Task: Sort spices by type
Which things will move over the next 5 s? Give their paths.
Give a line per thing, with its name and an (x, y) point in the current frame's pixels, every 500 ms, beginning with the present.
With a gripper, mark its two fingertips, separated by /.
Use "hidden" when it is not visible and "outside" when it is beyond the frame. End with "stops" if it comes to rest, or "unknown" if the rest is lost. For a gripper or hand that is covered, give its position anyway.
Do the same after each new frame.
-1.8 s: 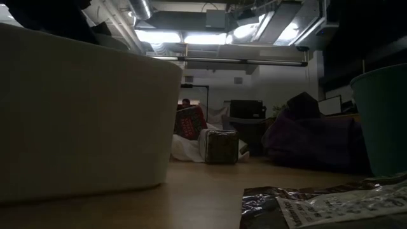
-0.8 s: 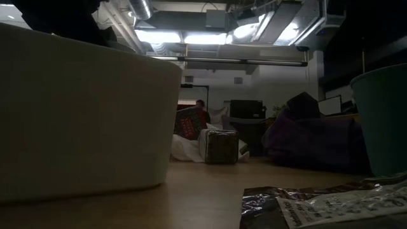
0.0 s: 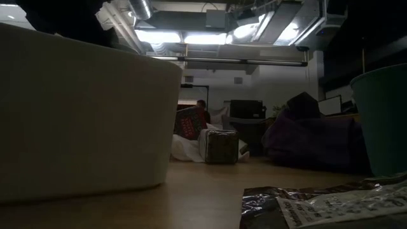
left gripper: (112, 56)/(123, 50) (114, 46)/(129, 42) (113, 33)/(146, 28) (136, 28)/(159, 19) (168, 34)/(171, 19) (166, 37)/(169, 23) (154, 39)/(156, 28) (131, 35)/(130, 23) (108, 31)/(104, 19) (95, 29)/(85, 17) (81, 35)/(71, 28)
right gripper: (378, 76)/(394, 76) (378, 75)/(394, 75) (382, 64)/(397, 64) (387, 44)/(401, 44) (391, 29)/(404, 29) outside outside outside outside outside outside

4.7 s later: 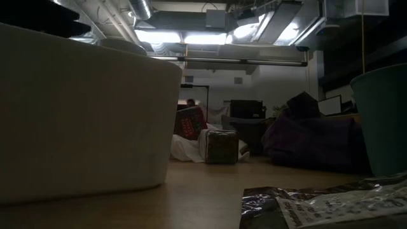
left gripper: (91, 29)/(79, 16) (75, 39)/(66, 36) (68, 43)/(60, 40) (64, 45)/(55, 41) (60, 46)/(51, 42) stops

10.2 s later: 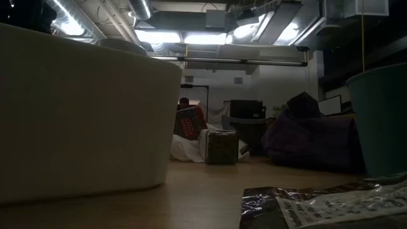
teal bucket: (396, 121) (387, 121) stops
brown foil packet with white label: (337, 207) (333, 207) (333, 207) (333, 207) (333, 207) (333, 207) (330, 207) stops

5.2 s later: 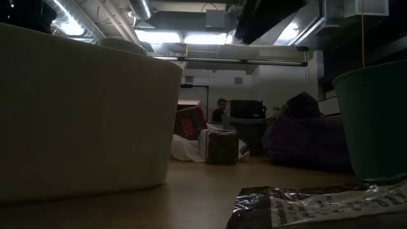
right gripper: (246, 43)/(237, 38) (225, 66)/(219, 61) (212, 85)/(208, 80) (210, 99)/(207, 93) (203, 112)/(200, 106) (195, 117)/(193, 111) (194, 119)/(192, 112) (197, 119)/(191, 111) (196, 119)/(192, 111) (188, 119)/(192, 114) (182, 119)/(188, 114)

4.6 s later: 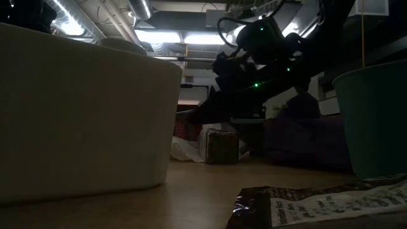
red and black pepper tin: (185, 127) (183, 127) (181, 110) (203, 71) (257, 41) (319, 21) (377, 32) (389, 57) (394, 76) (394, 80) hidden
left gripper: (60, 46)/(51, 42) (60, 46)/(51, 42) (60, 46)/(51, 42) (60, 46)/(51, 42) (78, 48)/(71, 39) (96, 49)/(91, 33) (100, 38)/(92, 23) (102, 33)/(93, 17) (103, 31)/(94, 15) (103, 31)/(94, 15) (110, 20)/(102, 7)
right gripper: (186, 120)/(191, 114) (181, 118)/(187, 114) (182, 99)/(184, 95) (187, 62)/(189, 57) (247, 34)/(239, 28) (321, 15)/(305, 8) (383, 27)/(367, 21) (391, 51)/(377, 46) (396, 69)/(382, 64) (397, 70)/(380, 65) (398, 62)/(379, 58)

